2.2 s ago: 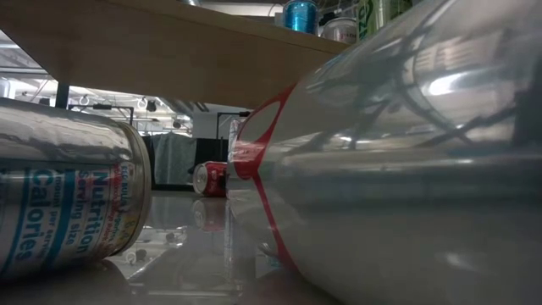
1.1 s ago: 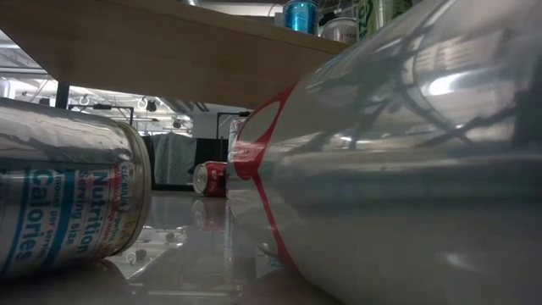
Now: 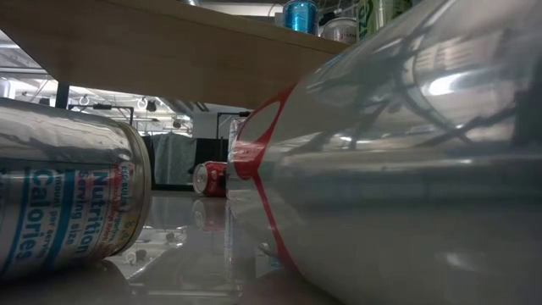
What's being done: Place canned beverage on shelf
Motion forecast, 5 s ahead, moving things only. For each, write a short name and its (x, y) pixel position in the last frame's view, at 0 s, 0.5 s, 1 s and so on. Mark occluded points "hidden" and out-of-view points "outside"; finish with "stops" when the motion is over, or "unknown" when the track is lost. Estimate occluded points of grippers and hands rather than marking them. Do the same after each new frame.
blue and silver Red Bull can: hidden hidden hidden hidden hidden hidden hidden (298, 2) (303, 5) (318, 9) (332, 11)

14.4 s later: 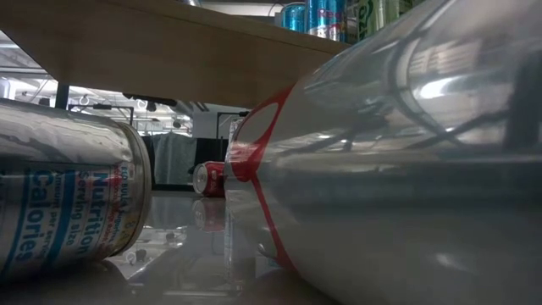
blue and silver Red Bull can: hidden hidden hidden hidden hidden hidden hidden (380, 6) (358, 8) (363, 12) (364, 12)

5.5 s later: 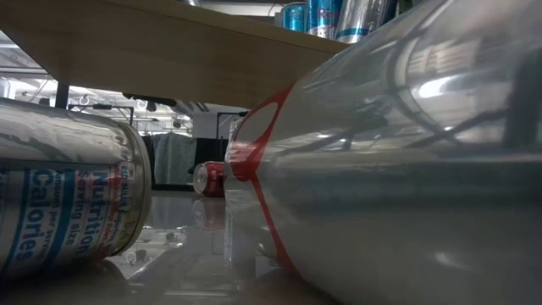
blue and silver Red Bull can: (364, 12) (365, 12) (365, 12) (359, 12) (350, 13) (344, 14) stops

